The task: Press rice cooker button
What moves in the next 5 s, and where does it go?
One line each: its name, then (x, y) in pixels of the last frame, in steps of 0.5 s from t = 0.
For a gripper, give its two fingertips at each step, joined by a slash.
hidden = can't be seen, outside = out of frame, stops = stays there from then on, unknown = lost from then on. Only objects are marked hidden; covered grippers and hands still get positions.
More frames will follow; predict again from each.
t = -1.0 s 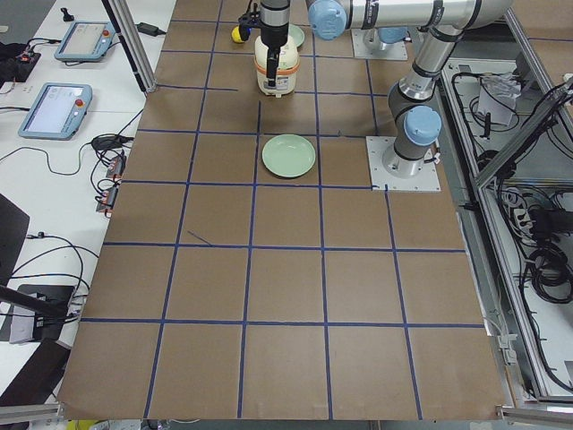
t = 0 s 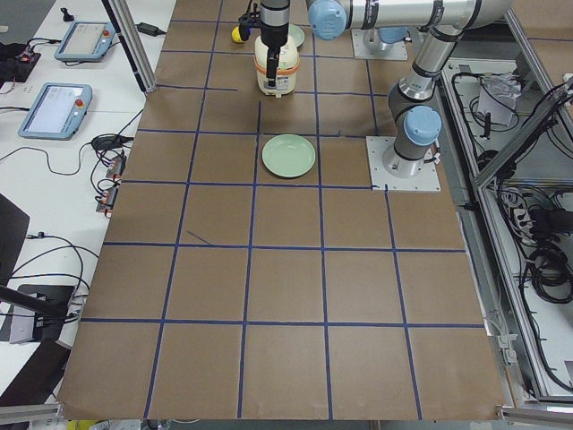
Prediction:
left gripper: (269, 24)/(269, 22) (269, 27)/(269, 25) (269, 30)/(269, 29) (269, 33)/(269, 32) (269, 36)/(269, 35) (269, 39)/(269, 38) (269, 42)/(269, 41) (269, 44)/(269, 44) stops

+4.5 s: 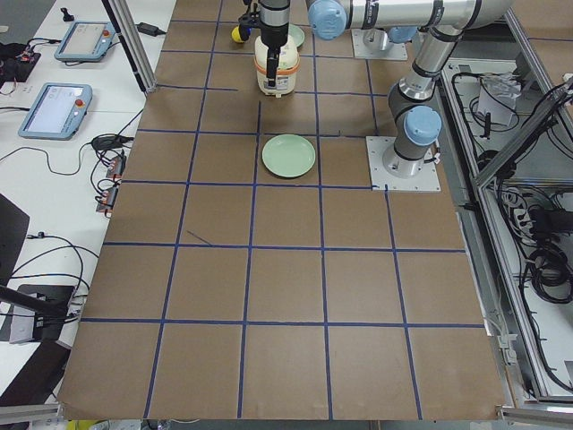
white rice cooker lid: (277, 49) (277, 49) (277, 49) (282, 42) (288, 34) stops
left gripper: (269, 48)/(269, 47) (269, 48)/(269, 47) (269, 47)/(269, 47) (269, 37)/(269, 36) (269, 26)/(269, 25) stops

